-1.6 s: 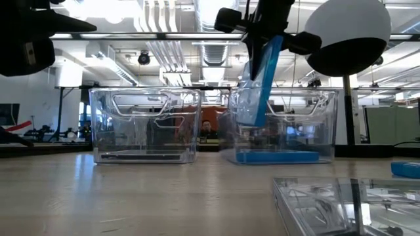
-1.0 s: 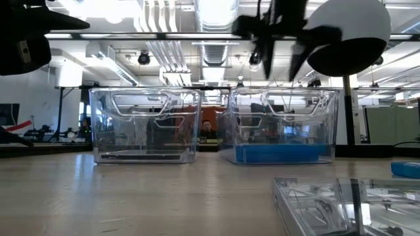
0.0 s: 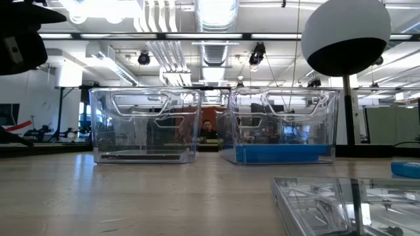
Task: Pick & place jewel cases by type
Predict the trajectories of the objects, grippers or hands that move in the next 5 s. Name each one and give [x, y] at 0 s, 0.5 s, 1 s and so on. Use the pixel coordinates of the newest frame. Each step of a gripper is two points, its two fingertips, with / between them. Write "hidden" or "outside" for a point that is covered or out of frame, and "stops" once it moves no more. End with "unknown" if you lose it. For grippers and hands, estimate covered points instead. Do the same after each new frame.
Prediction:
clear jewel case with black tray: [371, 208] [371, 208] [348, 207] [279, 201] [228, 195] [228, 195] [228, 195] [228, 195] [222, 194] [190, 173] [148, 104]
robot's left gripper: [58, 21]/outside [54, 20]/outside [53, 26]/outside [44, 76]/[43, 50] [48, 121]/[55, 99] [77, 118]/[80, 96] [103, 88]/[103, 63] [82, 156]/[82, 136] [89, 205]/[90, 184] [79, 216]/[76, 198] [87, 212]/[83, 195]
robot's right gripper: outside outside outside outside [296, 77]/[303, 84] [335, 42]/[384, 88] [267, 18]/[306, 62] [304, 113]/[350, 145] [283, 167]/[340, 203] [222, 101]/[266, 139] [146, 0]/[179, 46]

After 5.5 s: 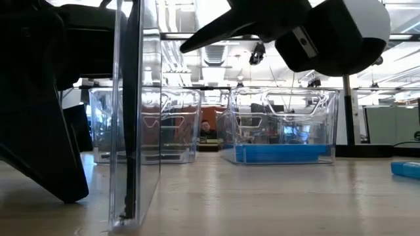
clear jewel case with black tray: [138, 98] [139, 97] [141, 97] [141, 97] [143, 97] [152, 100] [161, 102] [157, 106] [124, 102] [137, 73] [155, 69]
robot's left gripper: [79, 216]/[72, 199] [89, 210]/[84, 195] [113, 155]/[112, 142] [80, 141]/[79, 126] [102, 104]/[101, 80] [132, 94]/[134, 70] [155, 91]/[159, 67] [113, 138]/[115, 123] [97, 129]/[98, 113] [38, 14]/outside outside
robot's right gripper: [141, 11]/[179, 57] [141, 2]/[179, 50] outside/[188, 36] outside/[187, 34] [156, 1]/[193, 36] [144, 5]/[181, 43] [150, 12]/[188, 50] [165, 30]/[196, 59] [180, 58]/[186, 63] outside [176, 63]/[178, 65]

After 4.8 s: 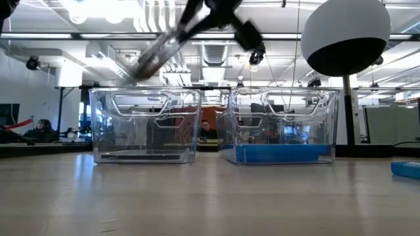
clear jewel case with black tray: [157, 54] [151, 93] [144, 131] [140, 150] stops
clear jewel case with black tray: hidden hidden hidden hidden hidden hidden hidden [394, 164] [354, 164] [314, 164] [297, 164]
blue plastic disc case: [413, 170] [413, 170] [413, 170] [413, 170] [413, 170] [413, 170] [413, 173] [412, 184] [403, 185] [394, 185] [385, 185]
robot's left gripper: outside outside outside outside outside outside outside [59, 23]/outside [98, 67]/[103, 45] [125, 98]/[129, 78] [161, 141]/[167, 128]
robot's right gripper: [176, 36]/[177, 38] [167, 89]/[170, 91] [167, 93]/[185, 106] [187, 41]/[209, 60] outside outside outside outside outside [418, 59]/outside [364, 139]/outside

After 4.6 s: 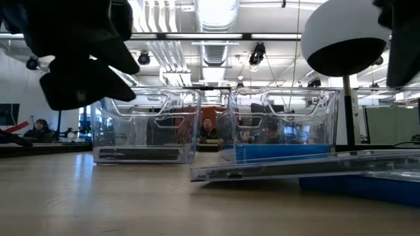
clear jewel case with black tray: [306, 165] [295, 164] [284, 164] [279, 163] [284, 163] [290, 162] [285, 146] [274, 127] [269, 68] [205, 25] [178, 44]
blue plastic disc case: [392, 186] [383, 185] [374, 184] [370, 183] [374, 183] [377, 183] [363, 184] [346, 185] stops
robot's left gripper: [132, 101]/[136, 80] [166, 152]/[173, 142] [189, 182]/[199, 175] [192, 181]/[202, 172] [191, 182]/[201, 174] [191, 183]/[201, 174] [199, 178]/[210, 166] [180, 187]/[189, 177] [125, 167]/[133, 157] [72, 24]/outside outside
robot's right gripper: [402, 85]/outside [350, 137]/[418, 179] [300, 121]/[352, 156] [304, 128]/[356, 158] [317, 122]/[370, 147] [314, 137]/[370, 163] [283, 142]/[334, 177] [267, 103]/[301, 130] [281, 71]/[282, 73] outside [182, 42]/[184, 43]

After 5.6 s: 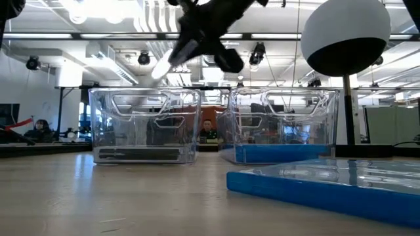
clear jewel case with black tray: [159, 74] [165, 83] [155, 108] [158, 123] [155, 138] stops
blue plastic disc case: [345, 185] [345, 185] [345, 185] [345, 185] [345, 185] [345, 185] [348, 184] [334, 184] [233, 204] [217, 204] [200, 202]
robot's left gripper: outside outside outside outside outside outside outside [87, 83]/[87, 59] [118, 121]/[125, 105] [114, 135]/[117, 114] [91, 207]/[89, 186]
robot's right gripper: [165, 62]/[167, 64] [189, 60]/[190, 62] [177, 91]/[177, 93] [184, 100]/[189, 103] [181, 59]/[192, 63] [274, 39]/[298, 49] outside outside [347, 177]/[349, 190] [297, 58]/[369, 100] [286, 182]/outside

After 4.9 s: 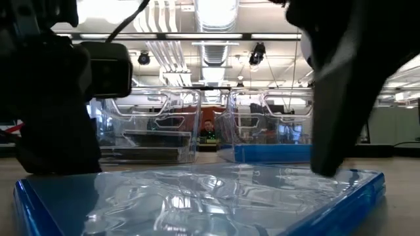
blue plastic disc case: [203, 203] [187, 196] [180, 197] [181, 205] [171, 200] [154, 188] [152, 167] [209, 68] [254, 41] [269, 92] [277, 123]
robot's left gripper: [96, 195]/[95, 175] [85, 188]/[80, 152] [67, 181]/[60, 139] [63, 229]/[70, 209] outside/[65, 231] [78, 223]/[86, 198] [100, 185]/[107, 153] [163, 91]/[163, 90] outside [245, 75]/[248, 69] [236, 66]/[244, 56]
robot's right gripper: [335, 182]/outside [237, 177]/[333, 233] [247, 197]/outside [228, 193]/outside [242, 220]/outside [199, 210]/outside [180, 175]/[250, 221] [333, 105]/[380, 141] [378, 12]/[417, 39] [364, 28]/[399, 49] [367, 29]/[398, 49]

